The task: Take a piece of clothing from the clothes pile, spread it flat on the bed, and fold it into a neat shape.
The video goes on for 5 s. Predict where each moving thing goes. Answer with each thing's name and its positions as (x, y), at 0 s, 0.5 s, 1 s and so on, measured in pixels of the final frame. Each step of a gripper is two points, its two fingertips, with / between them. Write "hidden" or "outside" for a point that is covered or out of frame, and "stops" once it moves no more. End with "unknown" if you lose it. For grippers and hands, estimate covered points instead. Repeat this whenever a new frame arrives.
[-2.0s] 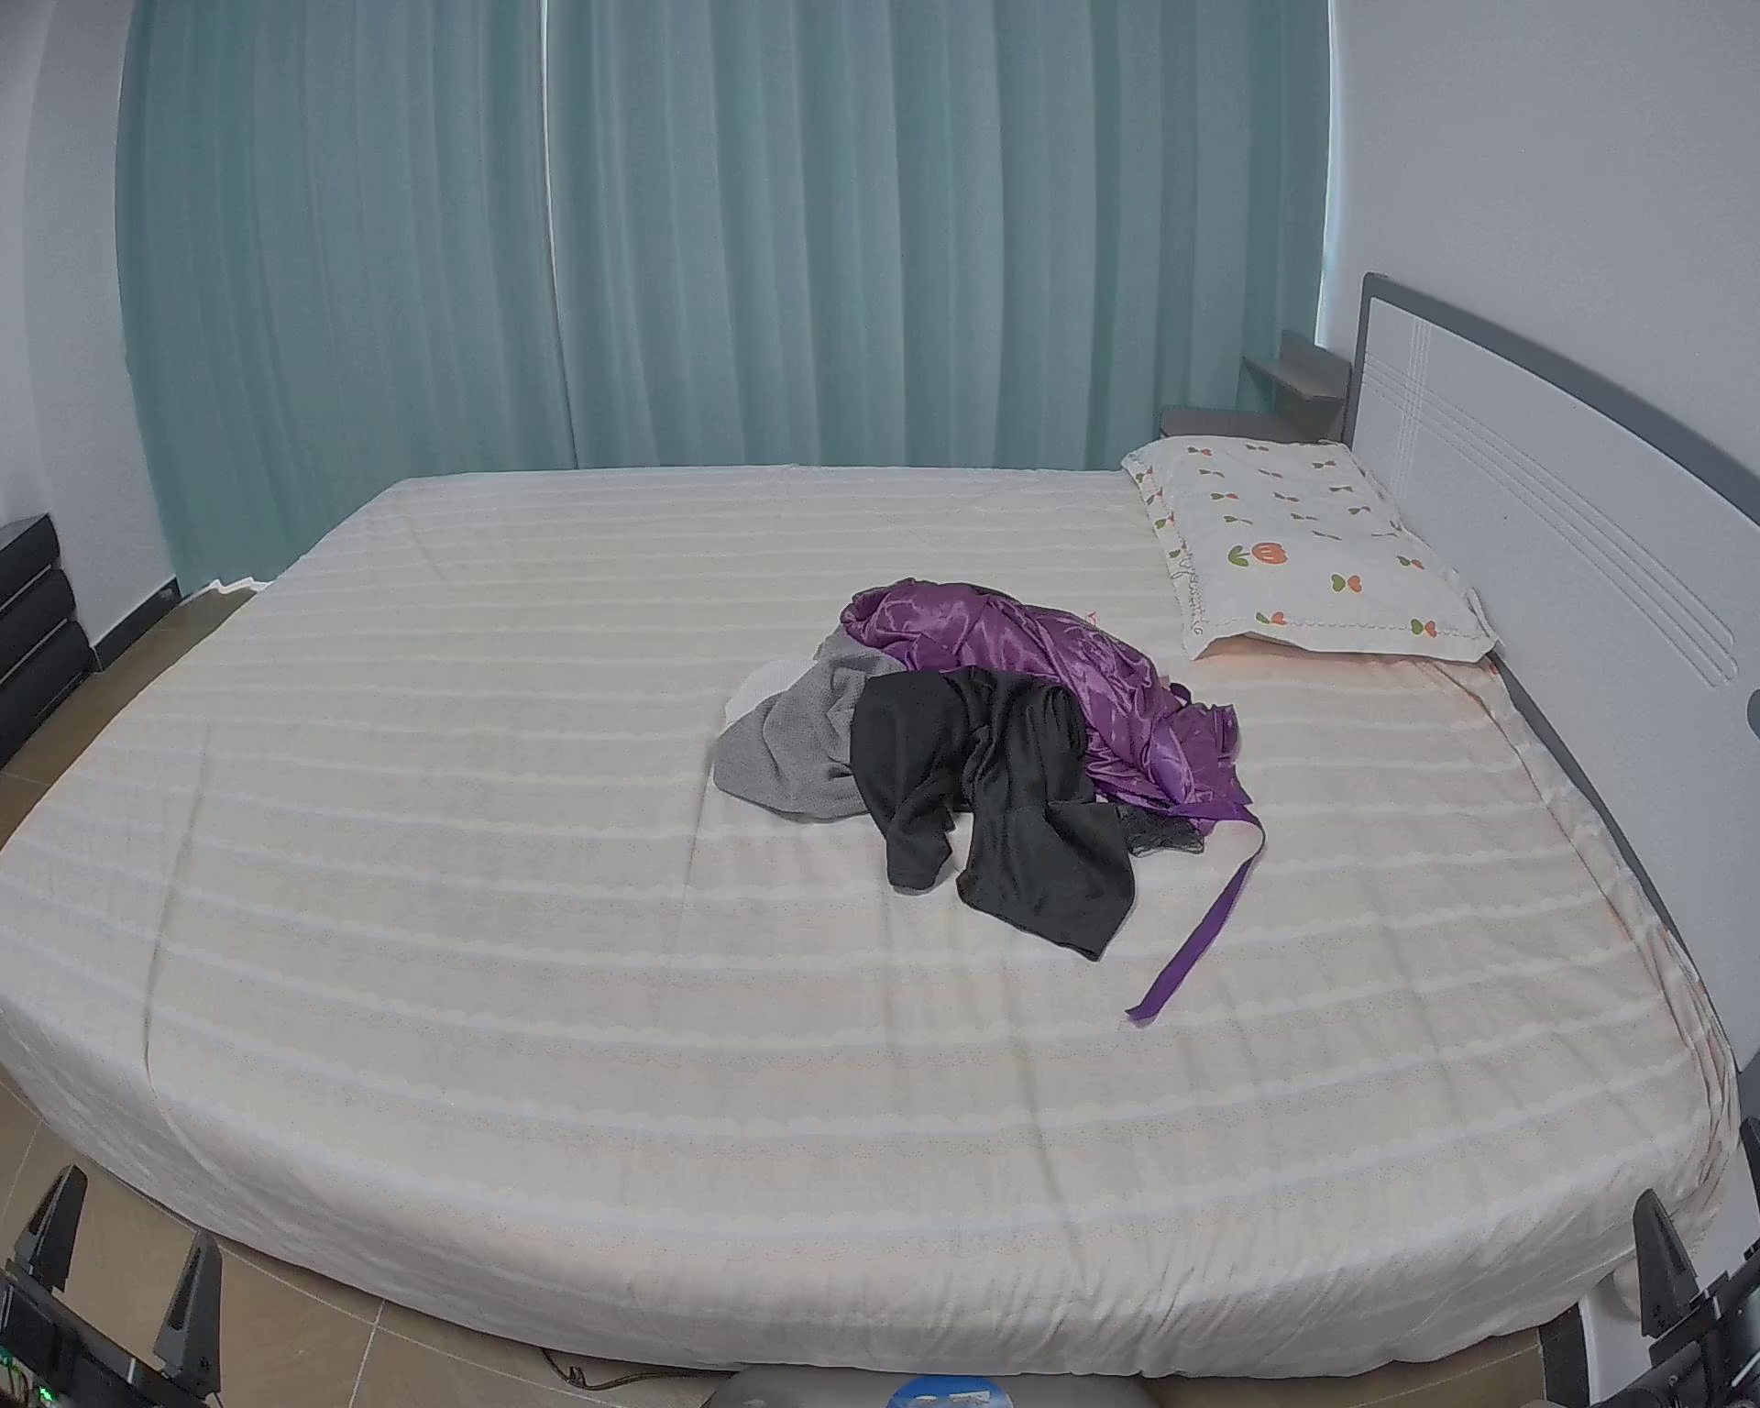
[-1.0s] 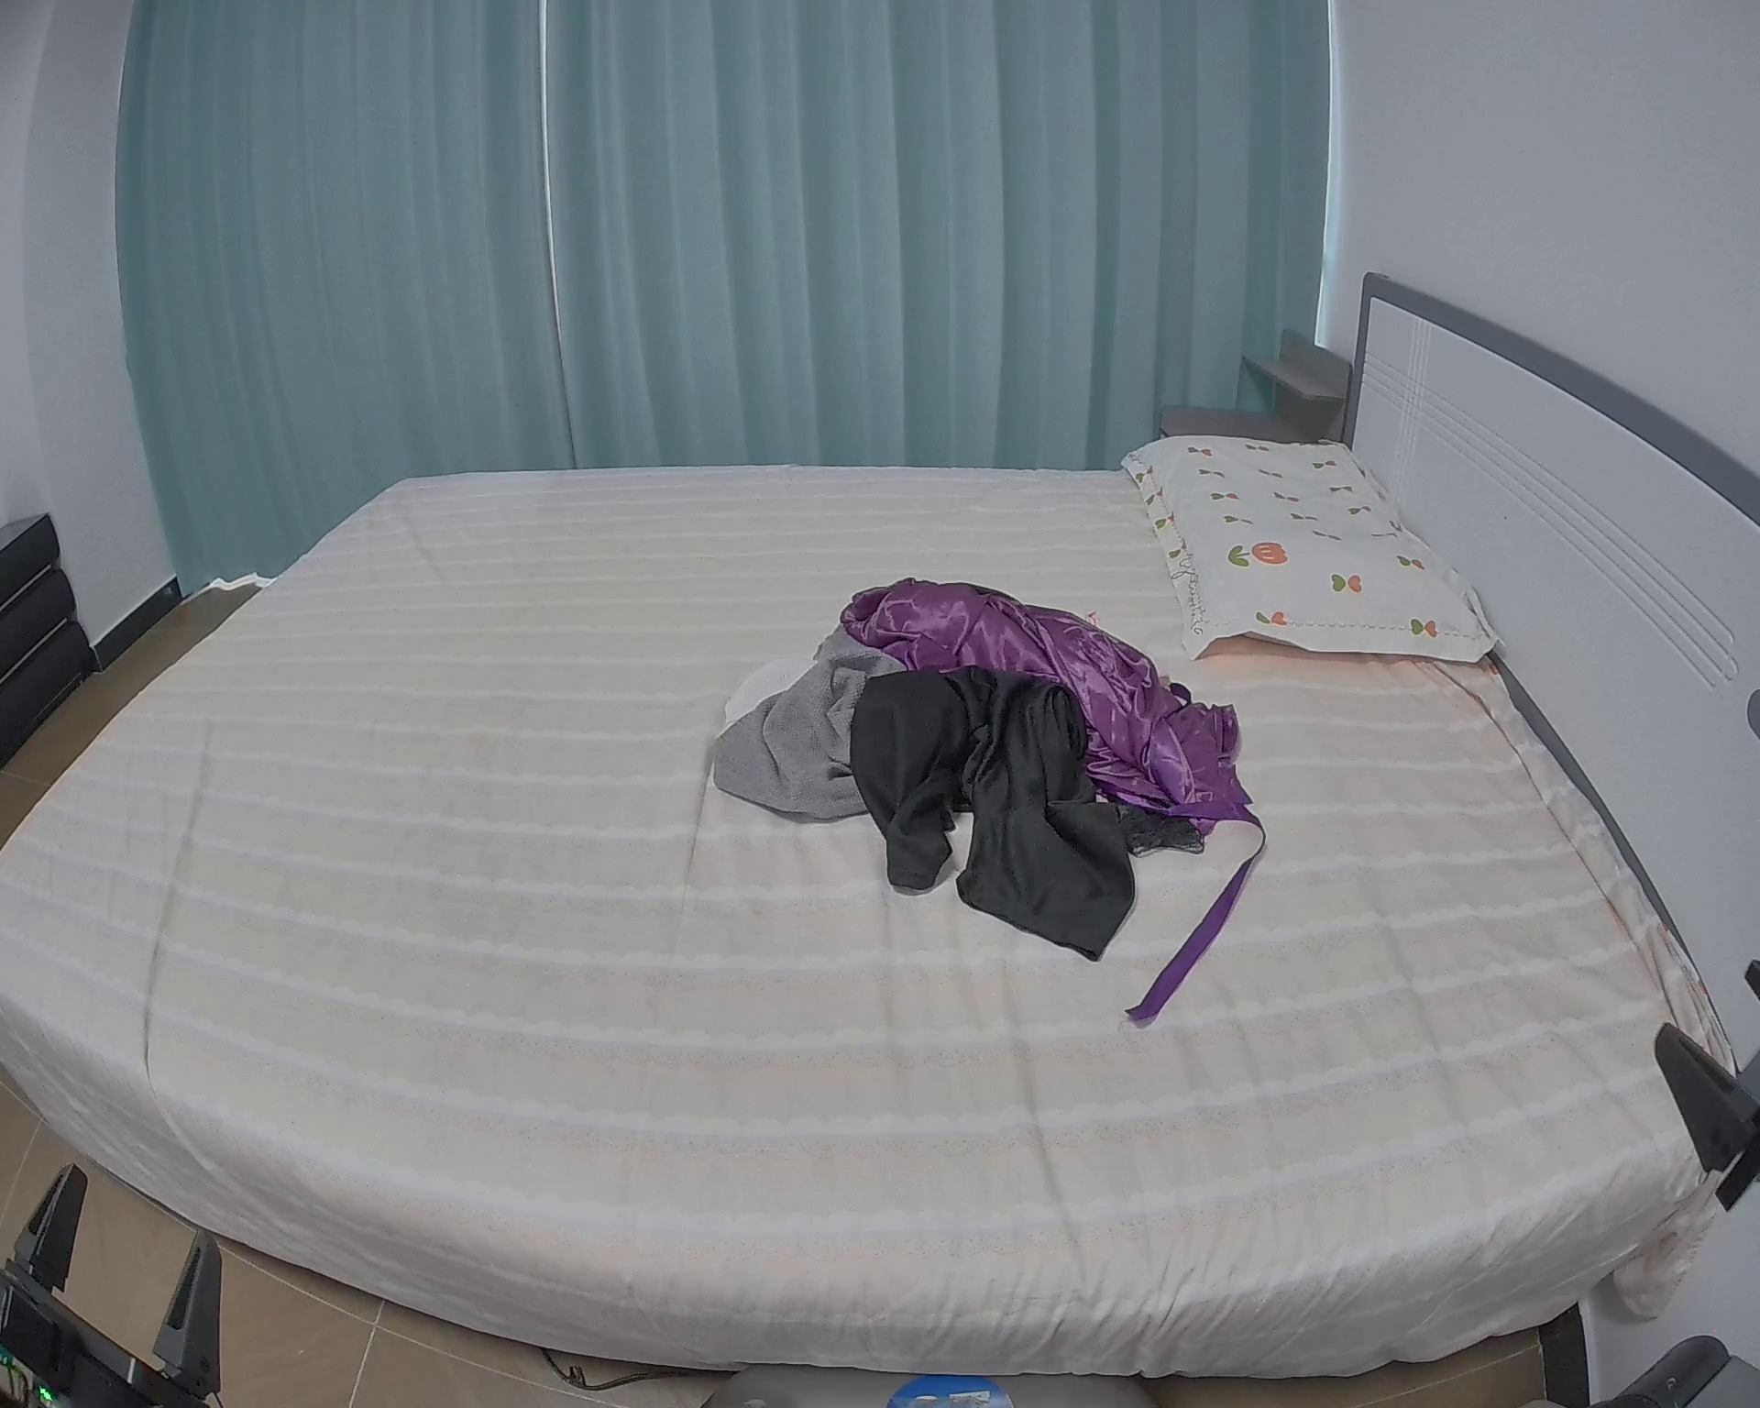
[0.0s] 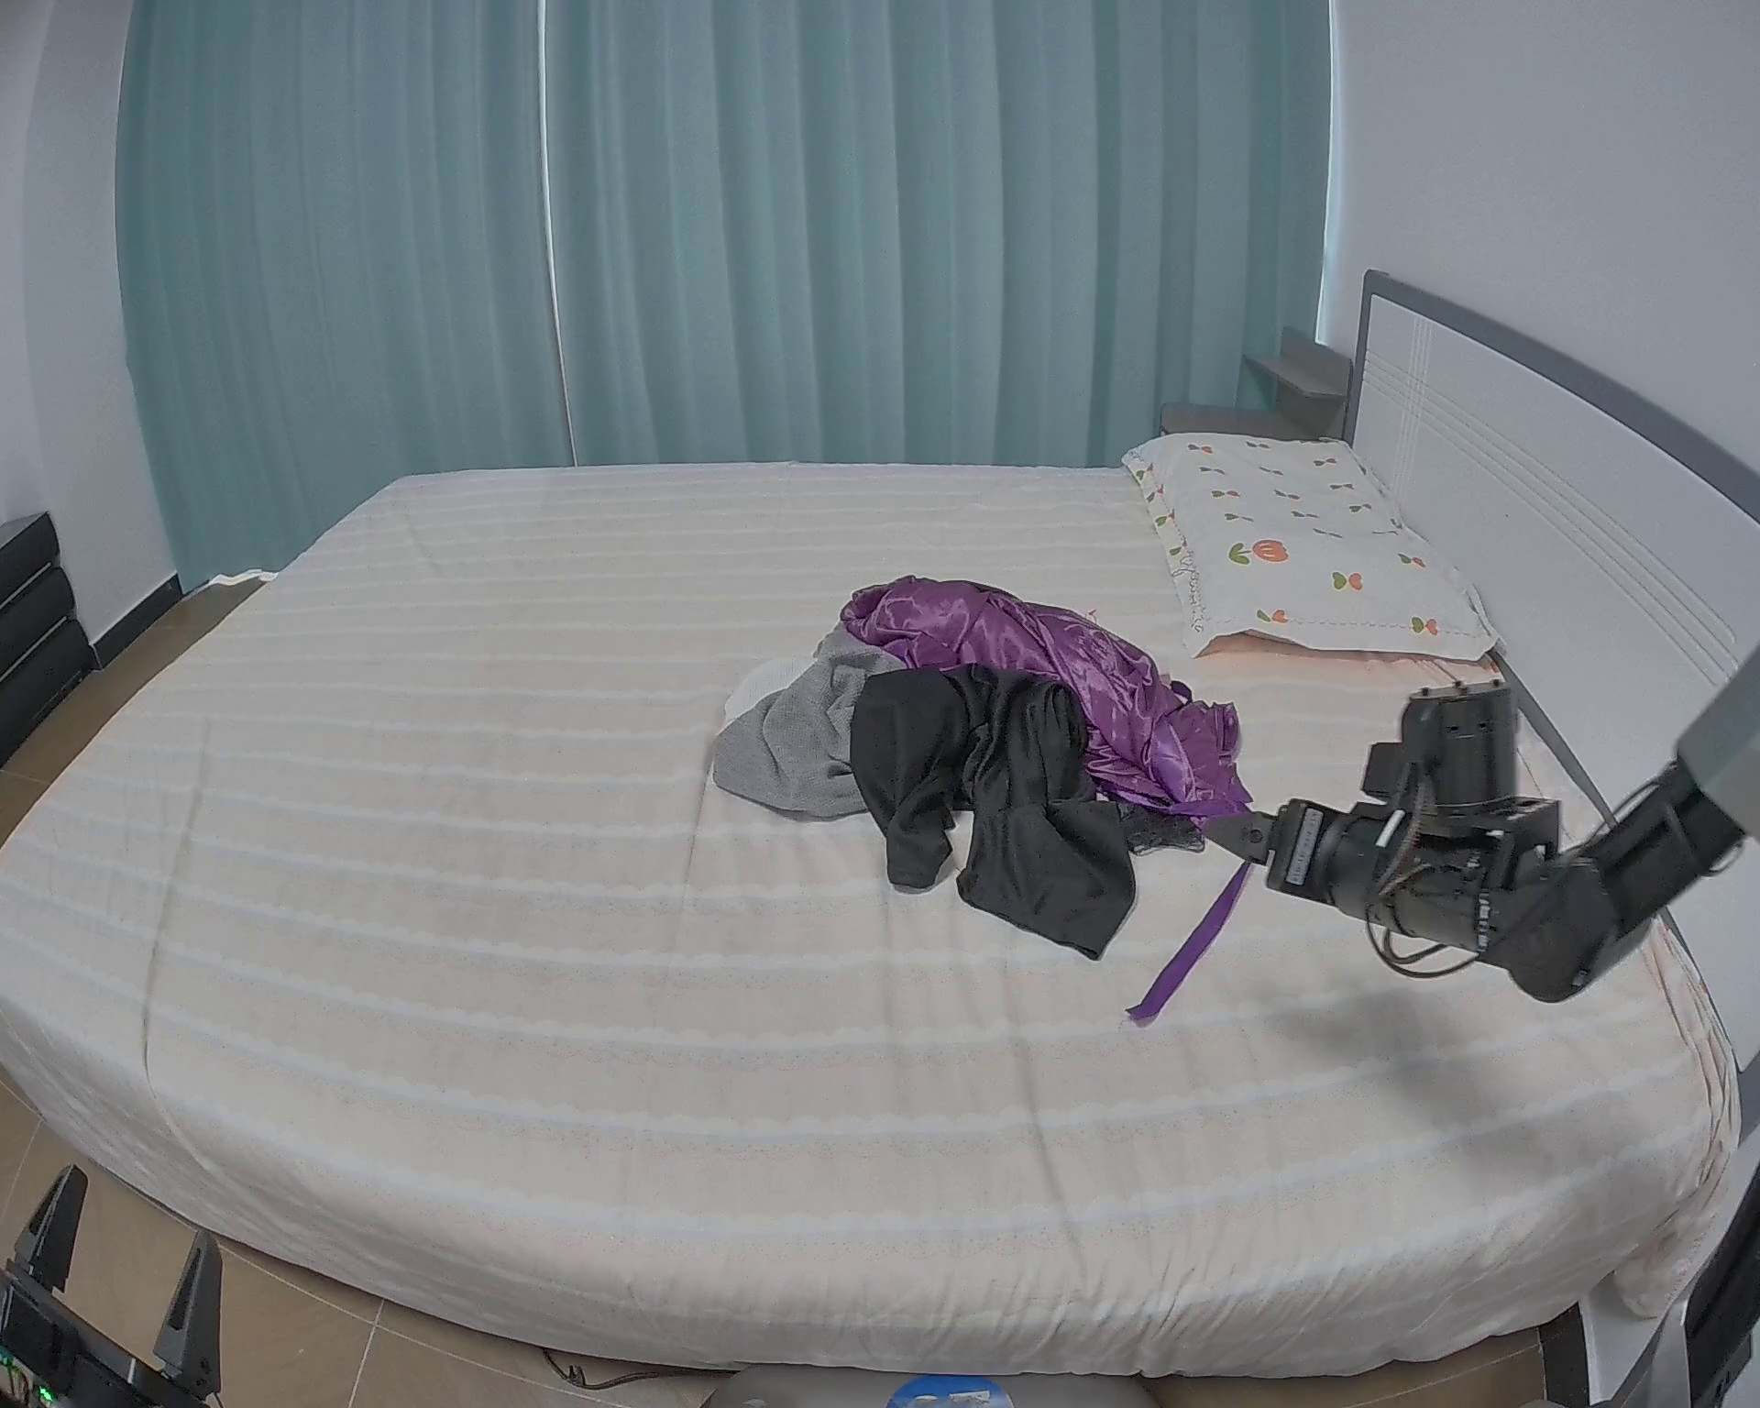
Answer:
black shirt: (995, 795) (995, 795) (995, 795) (995, 795) (998, 799) (1001, 807) (1005, 814) (1035, 833) (1065, 839) stops
robot's left gripper: (81, 1170)/(204, 1235) (81, 1170)/(204, 1235) (81, 1170)/(204, 1235) (81, 1171)/(204, 1235) (81, 1170)/(204, 1235) (81, 1170)/(204, 1235) (81, 1170)/(204, 1235) (81, 1169)/(206, 1236) (72, 1161)/(190, 1224) (80, 1068)/(184, 1145) (276, 1050)/(395, 1111)
robot's right gripper: (1213, 836)/(1319, 868) (1098, 876)/(1195, 912) (1044, 890)/(1140, 921) (1041, 881)/(1136, 912) (1059, 897)/(1070, 901) (1071, 915)/(1076, 918) (1090, 875)/(1095, 878) (1132, 753)/(1136, 757) (1170, 689)/(1175, 694) (1177, 674)/(1181, 679) (1181, 678)/(1185, 683)

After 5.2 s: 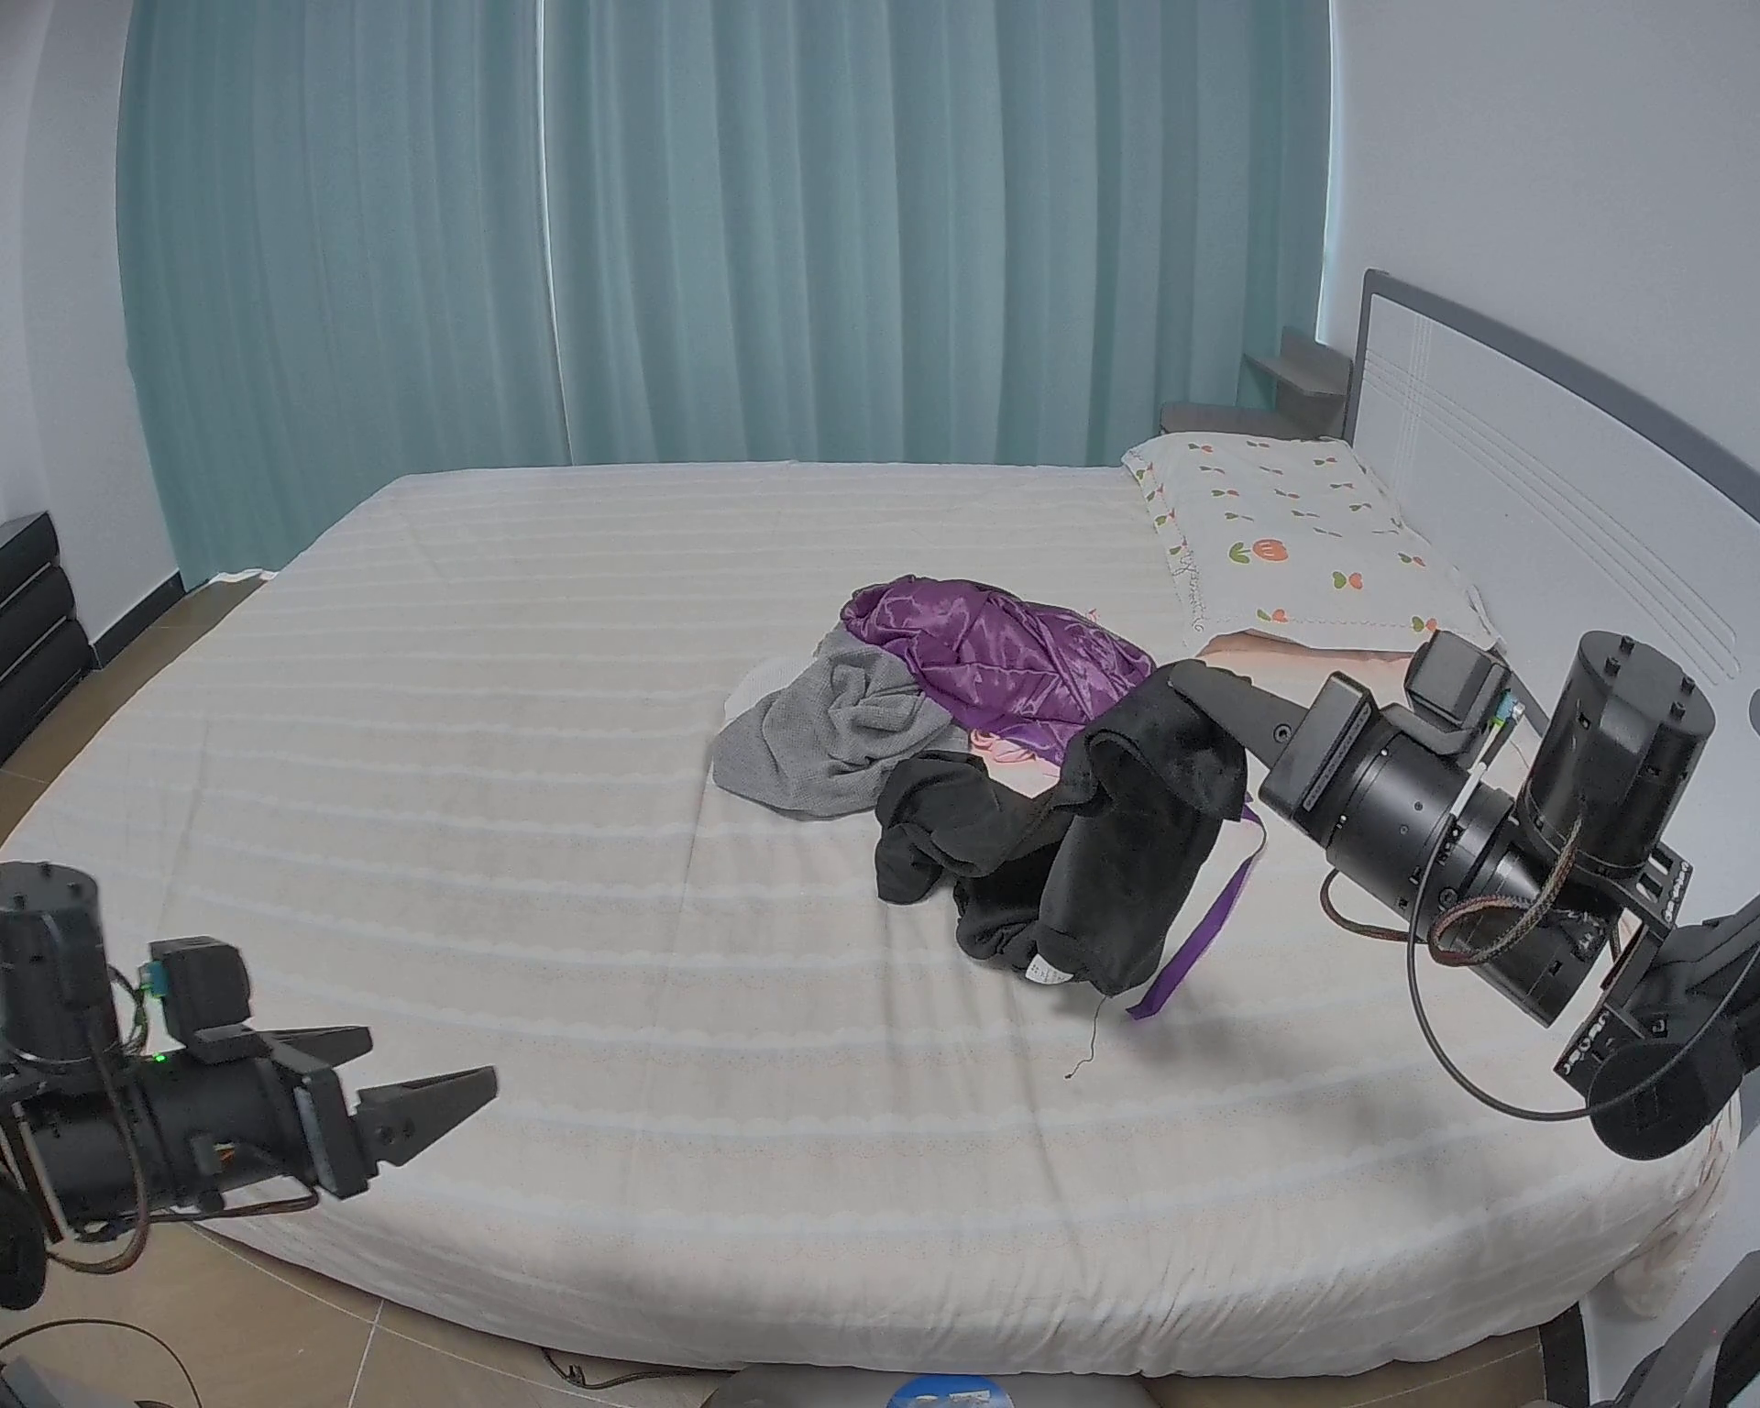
black shirt: (1078, 836) (1088, 842) (1099, 854) (1112, 846) (1132, 840) (1153, 828) (1168, 822) (1173, 843) (1183, 840) (1202, 797) (1210, 797)
robot's left gripper: (365, 1034)/(487, 1074) (599, 997)/(733, 1008) (728, 983)/(858, 990) (794, 957)/(921, 964) (833, 923)/(958, 927) (845, 928)/(965, 931) (894, 925)/(926, 925) (858, 916)/(865, 915) (788, 906)/(795, 905) (883, 921)/(898, 919) (902, 985)/(1025, 990)
robot's right gripper: (1184, 678)/(1188, 683) (1201, 676)/(1205, 680) (1222, 691)/(1227, 695) (1224, 656)/(1228, 660) (1262, 597)/(1266, 602) (1281, 569)/(1284, 575) (1295, 552)/(1298, 558) (1316, 570)/(1318, 575) (1325, 562)/(1328, 568) (1334, 469)/(1336, 477) (1333, 455)/(1335, 462)

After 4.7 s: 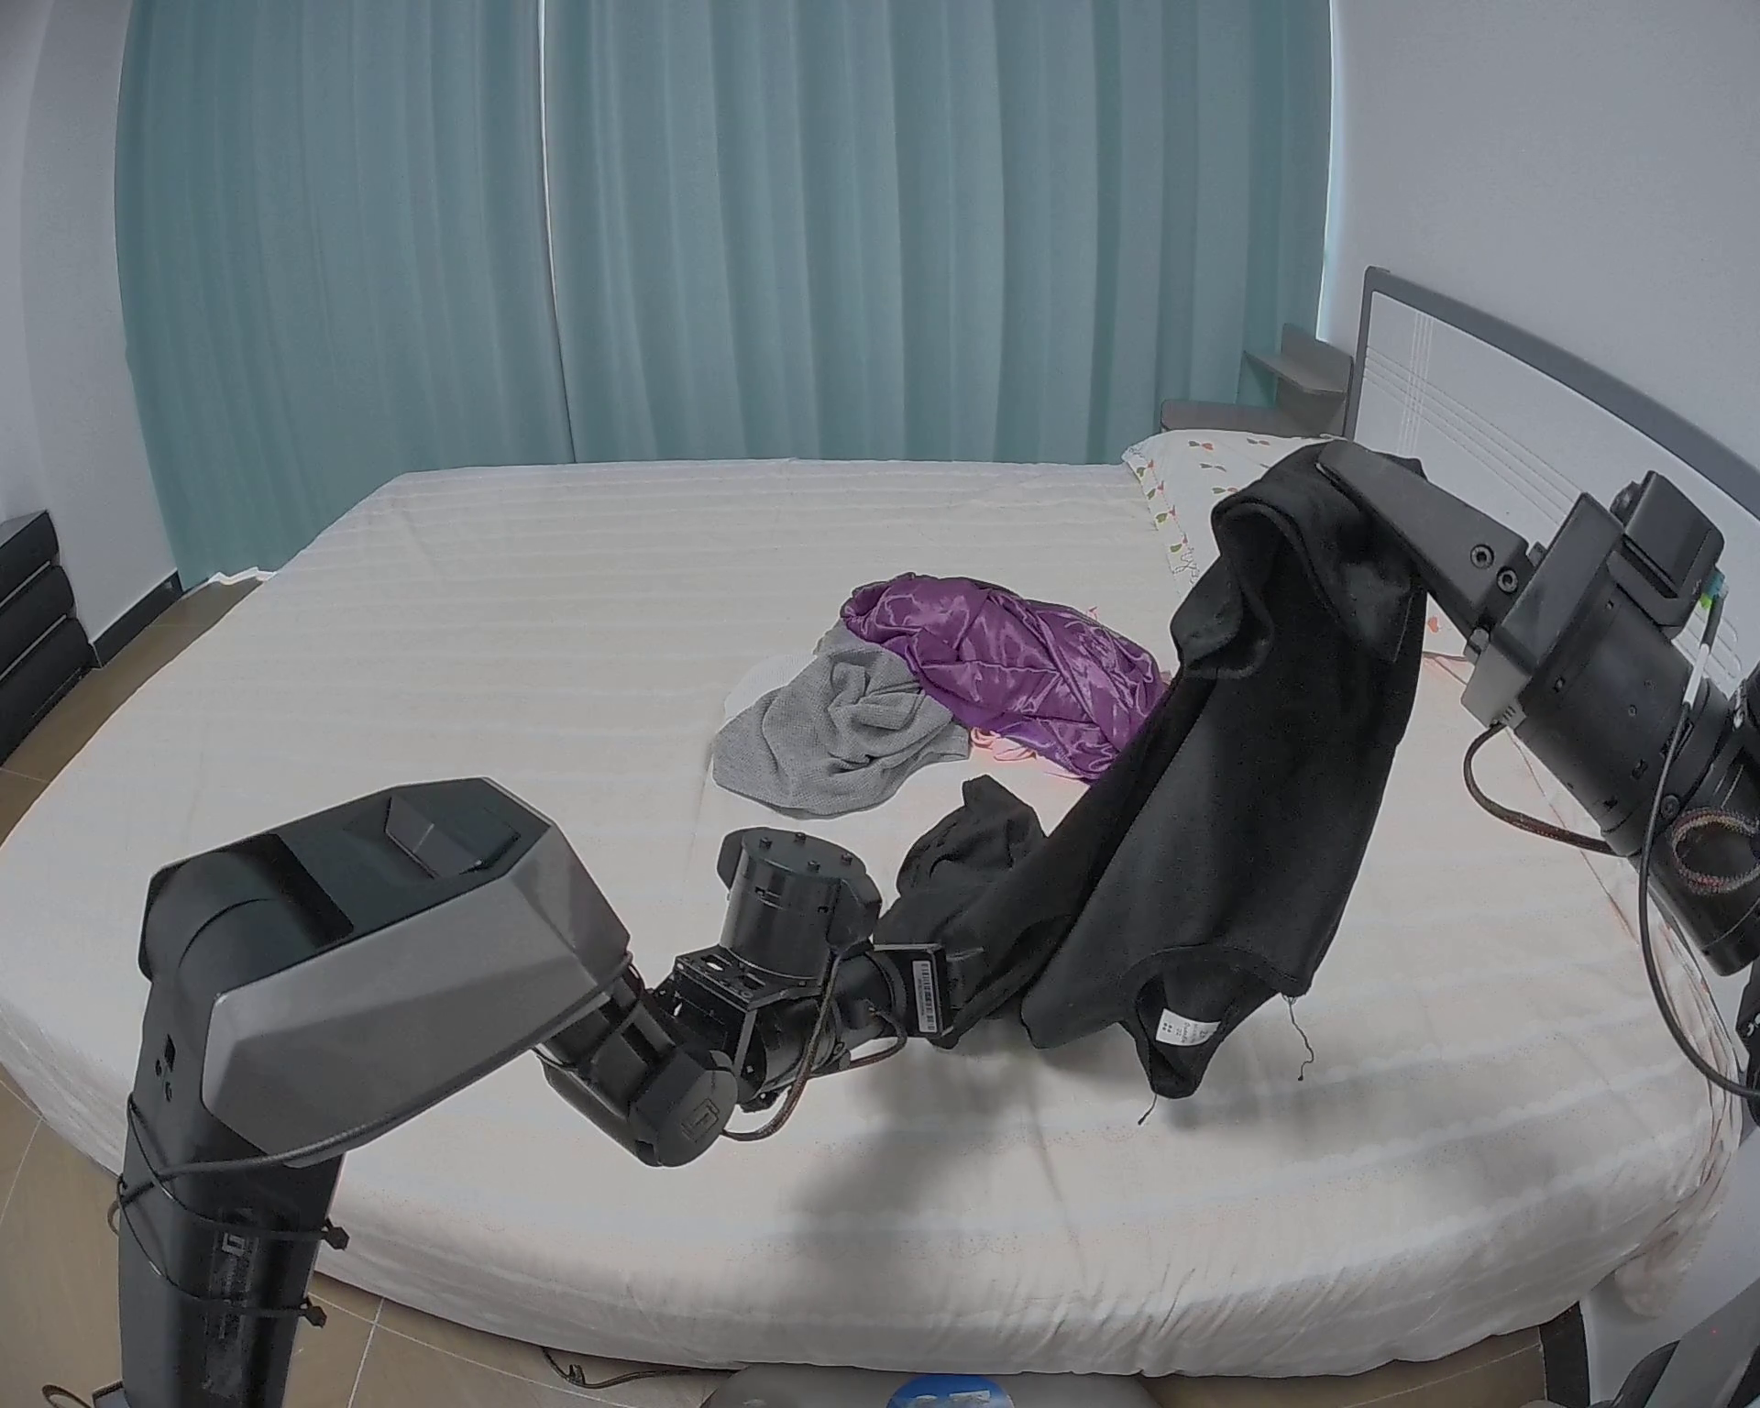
black shirt: (1205, 797) (1213, 797) (1207, 788) (1202, 779) (1196, 770) (1177, 835) (1141, 817) (1061, 913) (1025, 957) stops
robot's left gripper: (872, 952)/(970, 950) (900, 996)/(1024, 1003) (872, 1030)/(995, 1051) (901, 1026)/(1021, 1047) (933, 1004)/(942, 1005) (829, 929)/(837, 929) (663, 765)/(671, 761) (624, 792)/(631, 787) (638, 890)/(645, 885) (634, 937)/(641, 933) (631, 916)/(637, 911)
robot's right gripper: (1335, 458)/(1336, 466) (1327, 455)/(1329, 462) (1307, 416)/(1309, 423) (1295, 381)/(1298, 388) (1300, 385)/(1303, 393) (1320, 464)/(1324, 470) (1363, 442)/(1367, 448) (1291, 641)/(1296, 645) (1285, 811)/(1289, 816) (1281, 833)/(1286, 837) (1279, 815)/(1283, 819)

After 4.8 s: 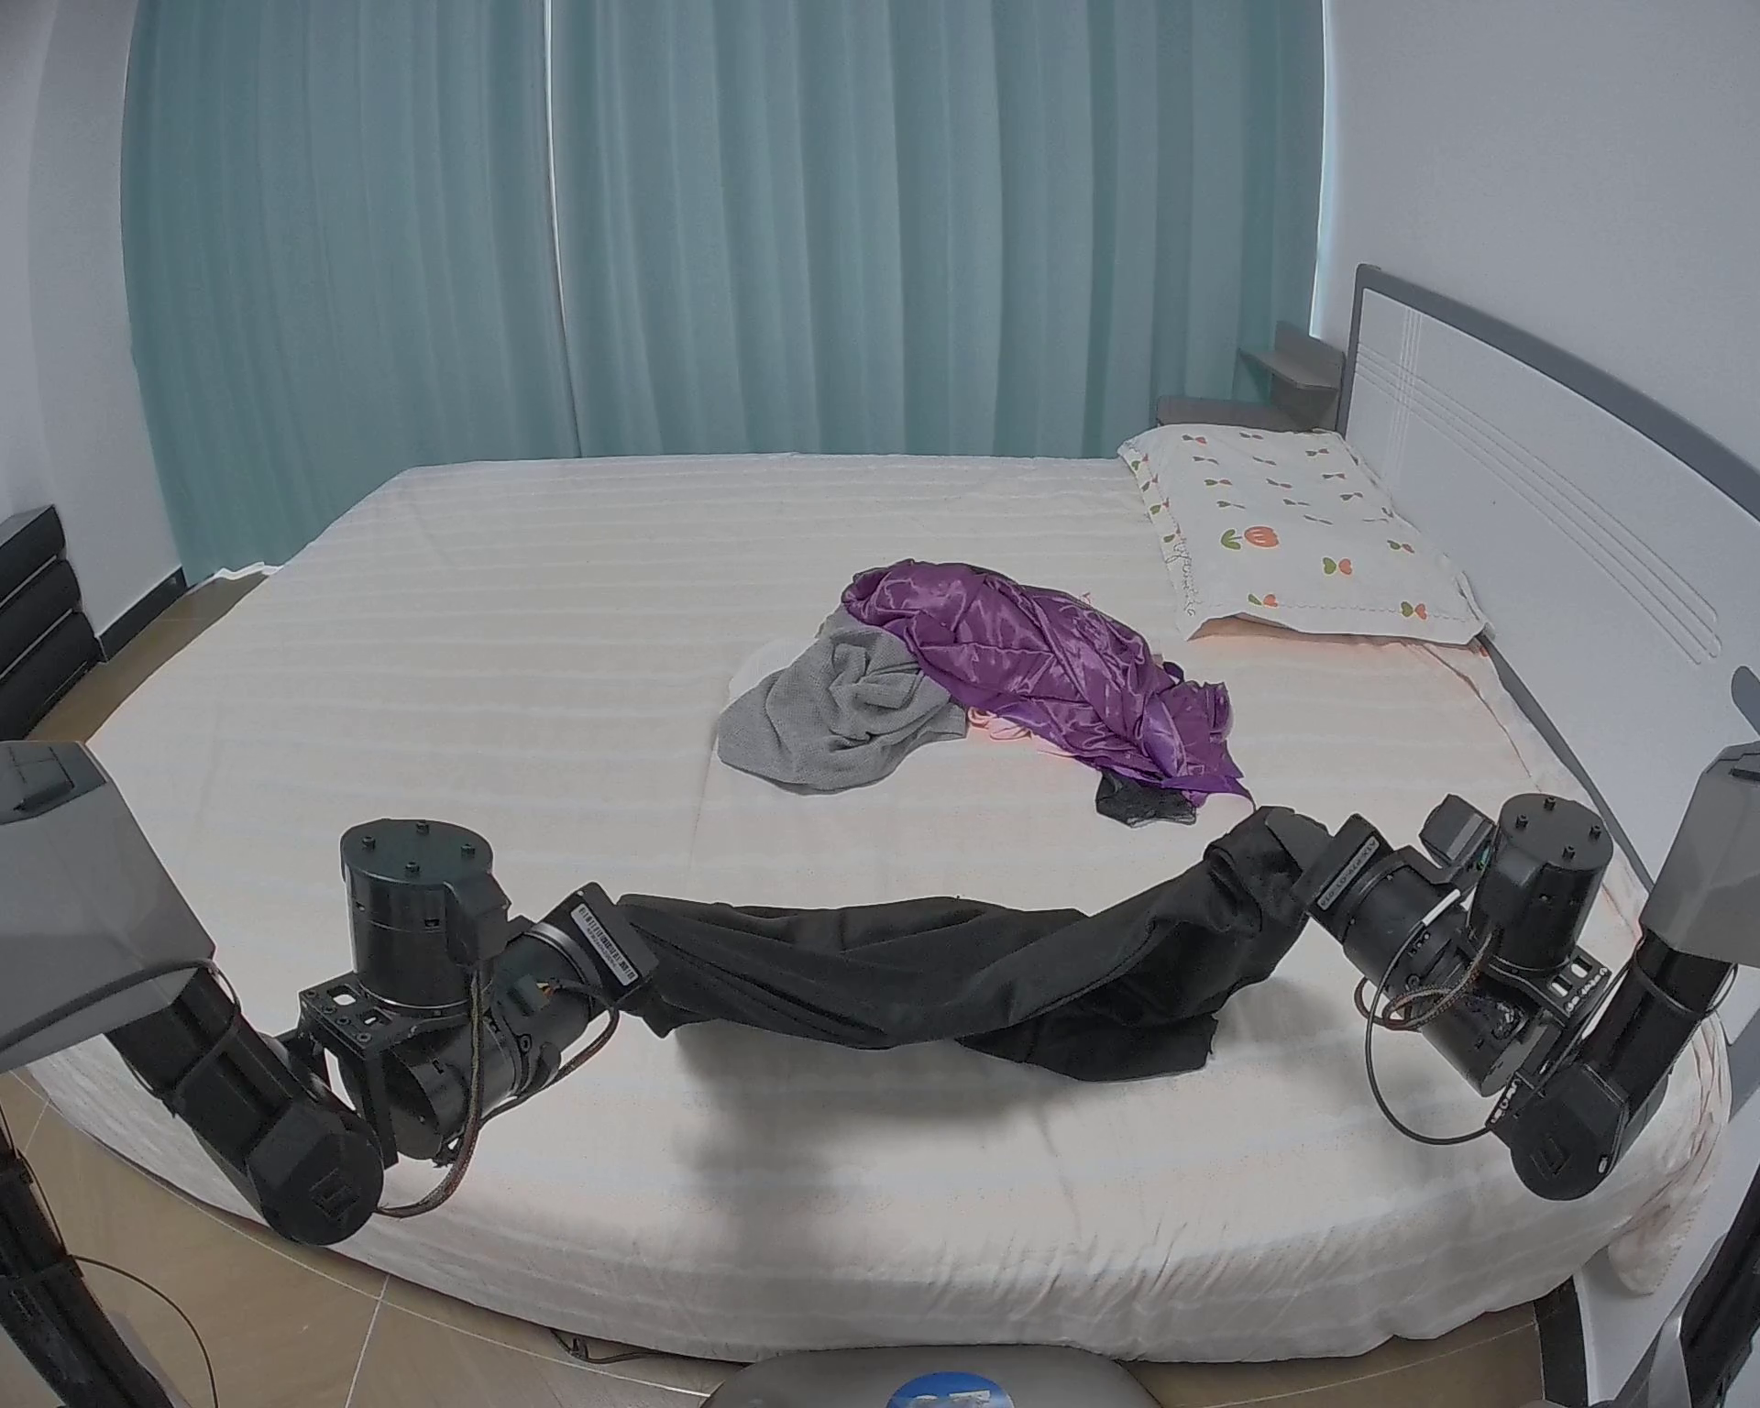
black shirt: (1015, 971) (1031, 965) (1045, 969) (1054, 973) (1056, 971) (1057, 971) (1059, 971) (1059, 970) (1067, 935) (1056, 879) (1030, 844)
robot's left gripper: (633, 919)/(639, 914) (626, 917)/(633, 912) (631, 911)/(638, 906) (639, 914)/(645, 909) (638, 913)/(645, 908) (638, 913)/(644, 908) (632, 914)/(638, 909) (619, 917)/(626, 912) (578, 869)/(584, 864) (538, 753)/(545, 747) (603, 666)/(610, 659)
robot's right gripper: (1277, 822)/(1281, 826) (1280, 808)/(1284, 812) (1265, 798)/(1269, 802) (1257, 796)/(1261, 801) (1261, 794)/(1265, 798) (1267, 790)/(1271, 795) (1278, 791)/(1282, 795) (1306, 808)/(1310, 812) (1405, 744)/(1408, 748) (1499, 547)/(1501, 553) (1408, 469)/(1413, 475)

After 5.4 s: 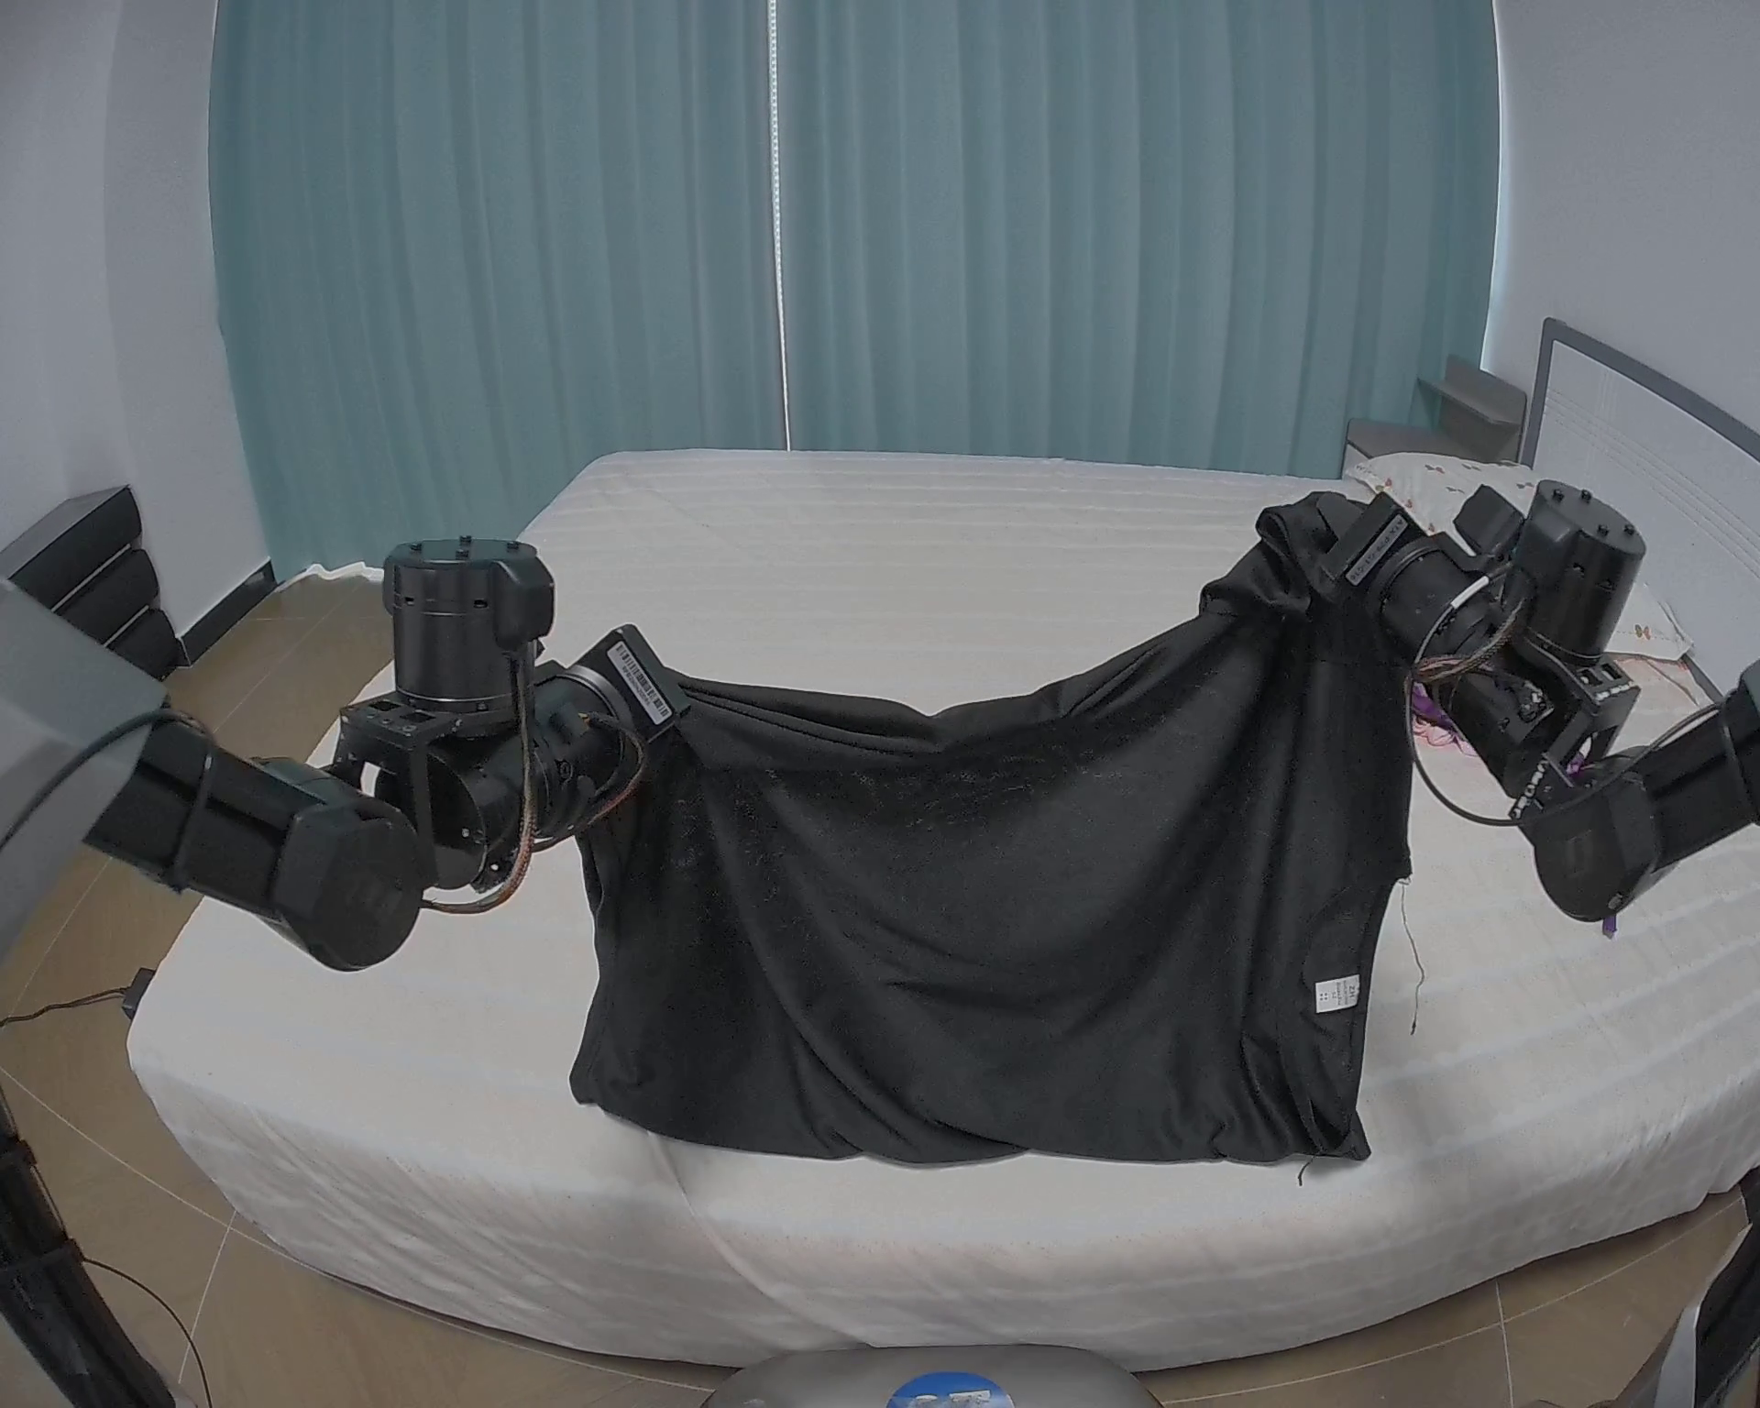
black shirt: (1012, 888) (992, 952) (975, 1007) (968, 1021) (968, 1026) (968, 1026) (967, 1023) (962, 1011) (962, 997) (938, 988) (891, 993)
robot's left gripper: (645, 687)/(652, 682) (681, 767)/(688, 763) (678, 839)/(739, 794) (654, 851)/(734, 780) (626, 824)/(702, 751) (613, 868)/(691, 796) (566, 947)/(650, 868) (553, 1053)/(639, 968) (559, 1091)/(636, 996) stops
robot's right gripper: (1328, 510)/(1333, 515) (1255, 621)/(1260, 624) (1202, 694)/(1242, 719) (1216, 676)/(1294, 733) (1214, 736)/(1289, 796) (1219, 754)/(1295, 813) (1245, 845)/(1320, 905) (1285, 959)/(1355, 1019) (1288, 1005)/(1358, 1066) stops

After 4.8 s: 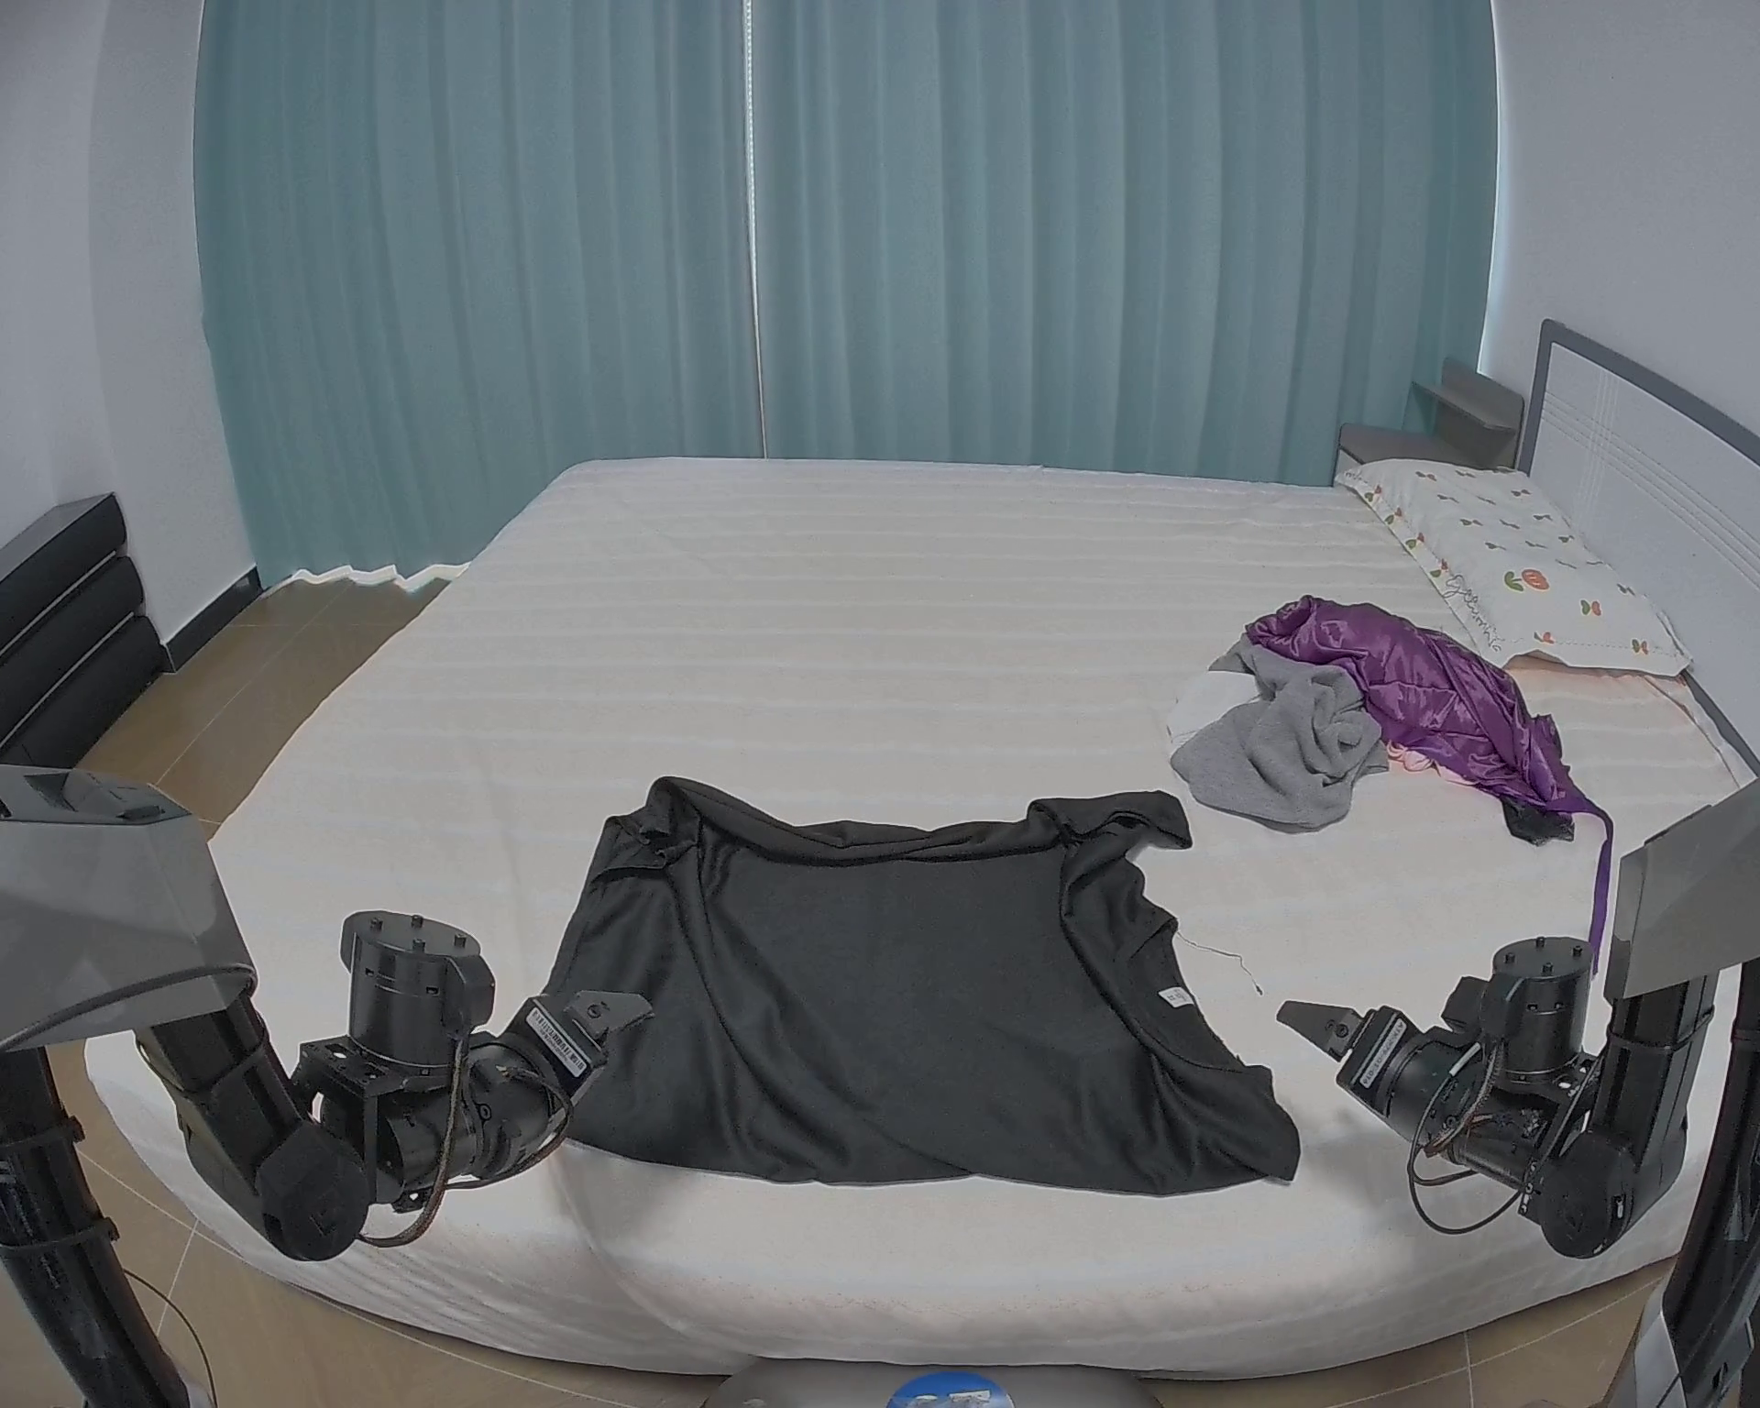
black shirt: (897, 990) (884, 998) (871, 1006) stops
robot's left gripper: (563, 1100)/(641, 1005) (556, 1107)/(634, 1015) (504, 1127)/(588, 1048) (460, 1147)/(551, 1080) (466, 1112)/(501, 1085) (446, 1083)/(452, 1080) stops
robot's right gripper: (1287, 1012)/(1358, 1072) (1287, 1016)/(1358, 1076) (1280, 1023)/(1350, 1085) (1277, 1035)/(1348, 1095) (1265, 1048)/(1338, 1106) (1185, 1038)/(1271, 1075) (1178, 1061)/(1218, 1070) (1232, 986)/(1237, 988) (1222, 948)/(1242, 957) (1180, 1047)/(1263, 1069) (1209, 1108)/(1219, 1110)

